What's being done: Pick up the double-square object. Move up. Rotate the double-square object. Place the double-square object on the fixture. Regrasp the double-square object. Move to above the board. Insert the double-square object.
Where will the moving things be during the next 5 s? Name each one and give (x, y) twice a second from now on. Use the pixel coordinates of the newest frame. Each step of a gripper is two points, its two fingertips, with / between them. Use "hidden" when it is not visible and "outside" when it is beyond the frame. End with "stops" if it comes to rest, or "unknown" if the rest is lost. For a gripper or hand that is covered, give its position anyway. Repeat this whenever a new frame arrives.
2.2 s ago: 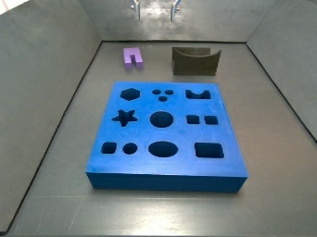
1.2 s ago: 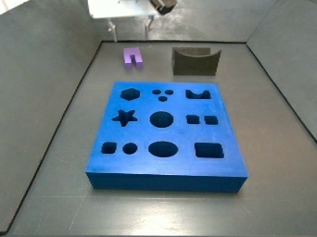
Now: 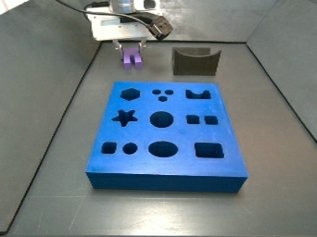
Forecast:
purple double-square peg: (132, 57) (132, 58) (132, 59) (131, 54) (130, 43) (126, 39) (125, 39) (124, 39) stops
gripper: (138, 57)/(127, 58) (138, 57)/(127, 58) (139, 59)/(127, 60) (138, 53)/(126, 55) (138, 41)/(126, 42) (137, 40)/(125, 39) (136, 41)/(125, 39) (135, 42)/(127, 38) (133, 42)/(129, 38) (131, 43)/(131, 37) (129, 43)/(133, 37)

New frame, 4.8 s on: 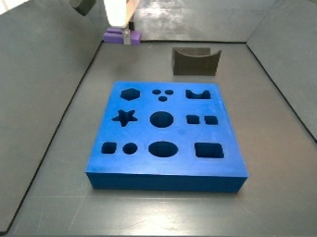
purple double-square peg: (122, 37) (124, 36) (126, 35) (128, 35) (130, 35) (129, 39) (130, 49) (130, 53) (131, 55) stops
gripper: (130, 43)/(132, 37) (128, 42)/(134, 37) (126, 42)/(136, 38) (125, 41)/(137, 39) (125, 40)/(137, 39) (125, 43)/(137, 43) (125, 54)/(137, 54) (119, 57)/(145, 56) (118, 45)/(145, 44) (116, 31)/(145, 29) (117, 37)/(143, 32)

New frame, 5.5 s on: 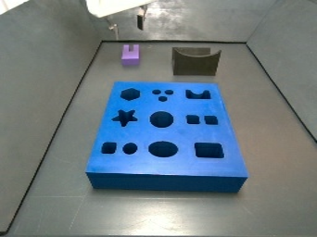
gripper: (119, 39)/(140, 30) (123, 40)/(136, 30) (128, 41)/(132, 29) (133, 40)/(128, 29) (137, 39)/(123, 30) (141, 38)/(120, 31) (143, 36)/(117, 33) (144, 35)/(116, 35) (143, 45)/(116, 44) (144, 55)/(118, 54) (139, 61)/(124, 60)

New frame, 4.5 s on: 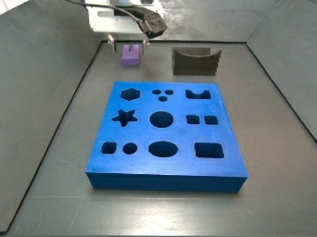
purple double-square peg: (131, 56) (130, 55) (130, 46) (128, 34) (127, 19) (126, 3) (127, 0) (135, 3) (151, 4) (163, 1) (172, 3)
gripper: (144, 55)/(118, 54) (139, 61)/(124, 60) (137, 53)/(126, 52) (137, 39)/(124, 39) (137, 27)/(124, 27) (135, 10)/(122, 10) (137, 1)/(122, 2) (147, 8)/(130, 9) (160, 9)/(143, 10) (172, 7)/(156, 8) (183, 6)/(167, 7)

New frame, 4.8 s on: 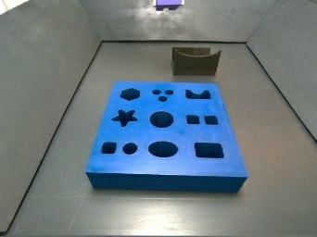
purple double-square peg: (168, 2) (178, 4) (189, 5) (196, 9) (196, 26) (196, 49) (196, 56) stops
gripper: (179, 6)/(163, 7) (189, 5)/(173, 6) (201, 5)/(185, 7) (209, 6)/(193, 7) (205, 31)/(191, 30) (204, 52)/(191, 52) (210, 57)/(185, 56) (216, 41)/(186, 41) (221, 20)/(188, 20) (228, 3)/(191, 1) (228, 2)/outside

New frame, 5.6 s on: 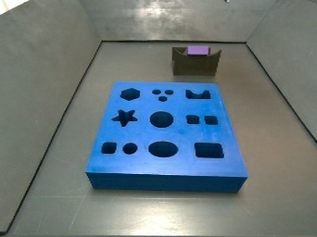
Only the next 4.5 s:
purple double-square peg: (196, 56) (196, 56) (196, 56) (196, 56) (196, 56) (196, 56) (196, 56) (195, 56) (190, 44) (183, 24)
gripper: (225, 2)/outside outside outside outside (216, 7)/(183, 5) (212, 30)/(181, 31) (209, 47)/(180, 48) (210, 53)/(181, 53) (198, 47)/(185, 47) (190, 24)/(177, 25)

